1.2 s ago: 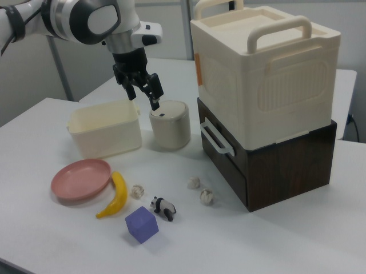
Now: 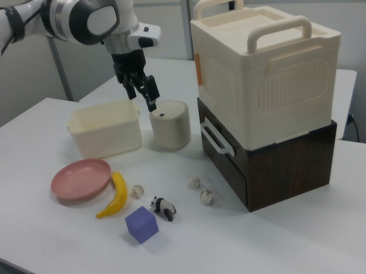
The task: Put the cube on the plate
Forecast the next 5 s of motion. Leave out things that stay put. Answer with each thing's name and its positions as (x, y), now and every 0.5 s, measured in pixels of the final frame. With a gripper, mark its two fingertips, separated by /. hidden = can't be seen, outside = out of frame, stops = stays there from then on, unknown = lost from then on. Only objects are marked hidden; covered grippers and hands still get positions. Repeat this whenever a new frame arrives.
gripper: (153, 110)/(134, 99) (154, 106)/(136, 96) (154, 101)/(135, 91) (157, 100)/(139, 91) (156, 99)/(138, 92) (140, 112)/(121, 107) (139, 140)/(121, 136) (134, 158)/(113, 158) (137, 187)/(120, 182) (143, 208)/(129, 199) (147, 224)/(134, 213)

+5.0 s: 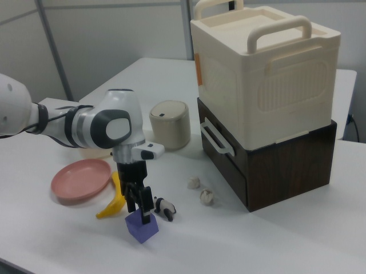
purple cube: (142, 225) (143, 218) (140, 208) (106, 179) (85, 164) (80, 164) (81, 169) stops
gripper: (147, 223)/(133, 213) (149, 233)/(139, 224) (150, 213)/(142, 206) (110, 178)/(106, 172) (82, 168)/(82, 161) (80, 164)/(82, 154) (88, 157)/(90, 146) (113, 130)/(102, 124) (142, 112)/(119, 101) (142, 107)/(121, 95) (146, 107)/(125, 94)

